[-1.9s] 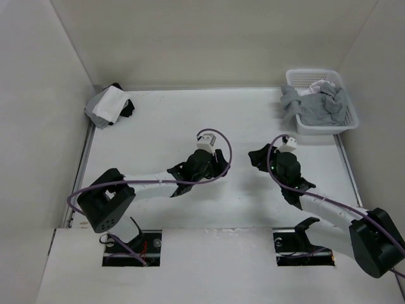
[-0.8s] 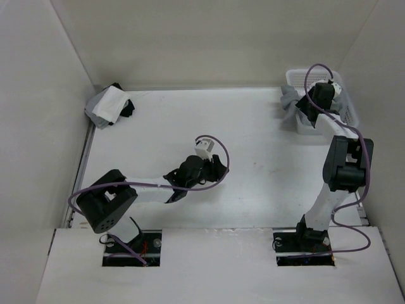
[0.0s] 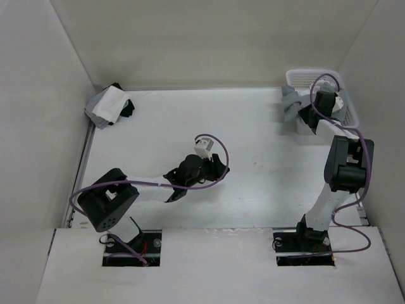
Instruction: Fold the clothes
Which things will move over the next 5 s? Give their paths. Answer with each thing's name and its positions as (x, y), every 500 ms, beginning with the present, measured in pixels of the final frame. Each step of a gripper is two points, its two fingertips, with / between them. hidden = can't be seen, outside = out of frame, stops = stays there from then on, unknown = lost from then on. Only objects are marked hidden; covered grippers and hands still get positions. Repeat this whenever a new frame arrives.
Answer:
gray tank top: (315, 105) (311, 105) (274, 130) (238, 152) (222, 154) (218, 159) (213, 155) (210, 152) stops
robot's left gripper: (221, 167)/(229, 168) (220, 166)/(228, 167) (202, 155)/(210, 155) (177, 145)/(183, 142) (168, 142)/(174, 138) (188, 161)/(195, 158) (200, 165)/(204, 164) (184, 110)/(190, 107) (175, 175)/(179, 174) (178, 198)/(187, 195) (187, 194)/(189, 193)
robot's right gripper: (301, 112)/(302, 113) (315, 91)/(315, 91) (312, 54)/(312, 54) (220, 82)/(220, 82) (225, 58)/(225, 58) (257, 152)/(257, 152) (271, 158)/(275, 163) (260, 166)/(265, 170) (249, 172)/(250, 172) (240, 173)/(242, 173) (250, 175)/(255, 177)

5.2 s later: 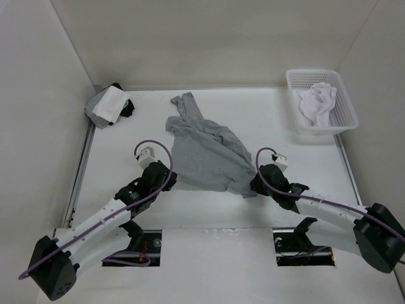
gray tank top: (208, 150) (204, 146) (188, 152) (190, 154) (194, 156) (200, 158) (202, 159) (202, 159) (202, 159) (205, 144) (210, 120)
robot's left gripper: (174, 175)/(176, 174) (159, 159)/(161, 158) (136, 154)/(137, 152) (151, 154)/(152, 153) (154, 146)/(156, 145) (149, 143)/(150, 141) (150, 150)/(151, 149) (155, 156)/(157, 155) (155, 155)/(157, 154) (153, 150)/(155, 148) (83, 86)/(84, 85)
robot's right gripper: (251, 182)/(257, 184) (247, 168)/(247, 168) (218, 189)/(229, 186) (232, 173)/(240, 176) (228, 162)/(228, 162) (238, 149)/(238, 149) (239, 161)/(239, 161) (236, 186)/(241, 187) (236, 186)/(239, 187) (245, 175)/(245, 175) (328, 89)/(328, 89)

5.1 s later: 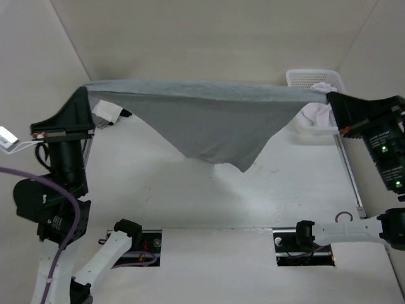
gray tank top: (211, 115) (197, 127) (199, 91) (202, 82) (199, 140) (196, 170) (197, 161) (198, 147) (199, 139) stops
robot's left gripper: (83, 86)/(84, 85) (97, 54)/(99, 52) (126, 48)/(128, 46) (96, 28)/(98, 26) (128, 152)/(130, 150) (132, 167)/(134, 166) (147, 119)/(148, 117) (152, 118)/(157, 113) (139, 171)/(144, 165) (142, 163)/(144, 160) (143, 160)/(143, 158)
robot's right gripper: (328, 89)/(328, 89) (299, 45)/(299, 45) (262, 25)/(262, 25) (298, 27)/(298, 27) (253, 182)/(253, 182) (254, 205)/(254, 205) (255, 131)/(255, 131) (248, 119)/(252, 121) (240, 165)/(242, 166) (240, 168)/(245, 170) (239, 170)/(242, 172)

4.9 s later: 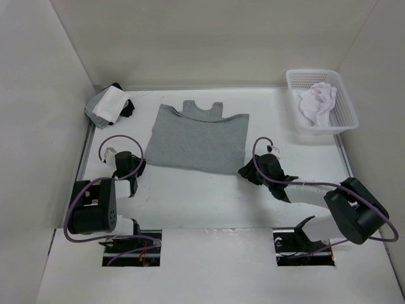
gray tank top: (199, 139) (198, 142) (197, 149) (200, 152) (203, 156) (206, 158) (205, 163) (206, 163) (217, 164) (228, 164) (217, 164)
robot's left gripper: (142, 161)/(143, 159) (142, 155)/(143, 154) (112, 126)/(113, 125) (129, 135)/(130, 133) (147, 118)/(148, 117) (145, 140)/(146, 138) (145, 171)/(147, 167) (151, 165)/(155, 161) (169, 154)/(172, 151) (180, 155)/(183, 153) (164, 151)/(168, 148)
robot's right gripper: (240, 171)/(245, 173) (242, 171)/(242, 171) (270, 150)/(270, 150) (263, 144)/(263, 144) (252, 117)/(252, 117) (261, 142)/(261, 142) (260, 170)/(263, 172) (252, 163)/(257, 167) (262, 160)/(262, 160) (247, 142)/(247, 142) (187, 158)/(194, 157)

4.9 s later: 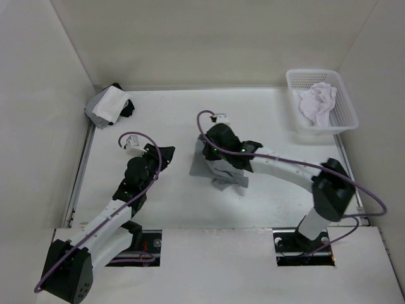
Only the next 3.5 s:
robot's left gripper: (169, 150)/(173, 147) (172, 158)/(176, 155) (190, 153)/(194, 151) (188, 149)/(193, 146) (177, 159)/(184, 155) (173, 157)/(182, 153) (175, 162)/(184, 158) (178, 163)/(189, 159)
robot's right gripper: (204, 151)/(204, 151) (207, 162)/(207, 162) (239, 173)/(240, 173) (234, 166)/(234, 166) (239, 149)/(245, 151) (262, 159)/(271, 163) (268, 157)/(276, 163) (268, 158)/(274, 162)

